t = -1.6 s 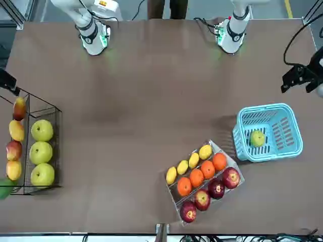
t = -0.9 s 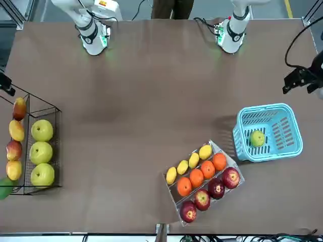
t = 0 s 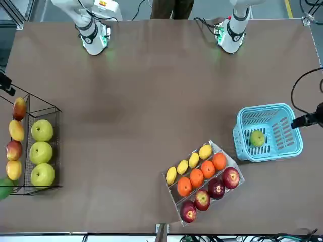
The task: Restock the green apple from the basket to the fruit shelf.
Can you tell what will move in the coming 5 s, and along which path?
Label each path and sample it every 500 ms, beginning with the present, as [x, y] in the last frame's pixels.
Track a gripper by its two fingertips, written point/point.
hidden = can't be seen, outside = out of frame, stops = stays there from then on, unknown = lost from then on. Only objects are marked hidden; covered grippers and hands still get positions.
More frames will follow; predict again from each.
green apple: [257, 138] [257, 138] [257, 138] [257, 138] [257, 138] [257, 138] [257, 138] [257, 138] [257, 139] [259, 141] [273, 135]
left gripper: [11, 81]/[14, 94] [11, 81]/[14, 95] [12, 81]/[15, 95] [11, 81]/[14, 95] [10, 81]/[13, 95] [10, 81]/[13, 95] [11, 81]/[14, 95] [14, 83]/[17, 96] [19, 85]/[21, 98] [21, 86]/[23, 98] [23, 86]/[25, 98]
right gripper: [294, 122]/[292, 128] [284, 125]/[283, 131] [274, 129]/[274, 134] [266, 129]/[266, 135] [259, 129]/[260, 135] [254, 130]/[256, 136] [251, 132]/[253, 138] [251, 133]/[253, 139] [251, 137]/[253, 142] [252, 139]/[254, 144] [264, 132]/[266, 138]

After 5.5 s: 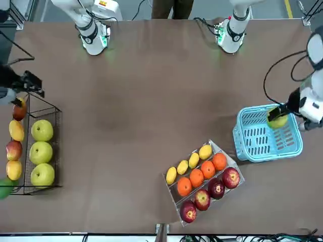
green apple: [277, 117] [229, 111] [188, 117] [150, 120] [142, 117] [134, 114] [130, 111] [128, 110] [121, 113] [112, 117] [102, 121]
left gripper: [43, 96]/[21, 105] [60, 99]/[47, 124] [76, 111]/[71, 138] [103, 114]/[100, 140] [113, 109]/[110, 136] [122, 104]/[121, 131] [125, 100]/[127, 125] [129, 97]/[130, 120] [123, 100]/[125, 123] [115, 104]/[116, 128] [106, 109]/[105, 133]
right gripper: [269, 116]/[271, 121] [224, 111]/[227, 115] [184, 115]/[188, 119] [144, 117]/[149, 122] [136, 114]/[141, 118] [128, 110]/[133, 115] [124, 107]/[130, 112] [122, 105]/[127, 111] [135, 106]/[139, 113] [152, 107]/[155, 117] [185, 108]/[186, 119]

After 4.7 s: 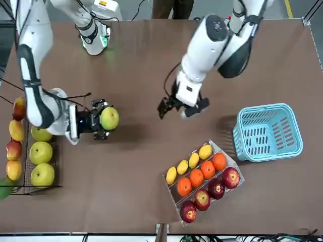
green apple: [109, 118] [97, 123] [85, 127] [55, 121] [30, 114] hidden hidden hidden hidden hidden hidden
left gripper: [112, 106]/[113, 131] [102, 111]/[99, 134] [93, 116]/[85, 138] [67, 111]/[51, 130] [43, 105]/[23, 120] outside outside outside outside outside outside
right gripper: [159, 108]/[161, 118] [202, 109]/[203, 119] [245, 109]/[244, 119] [269, 105]/[267, 115] [276, 99]/[275, 110] [278, 98]/[276, 109] [280, 98]/[279, 110] stops

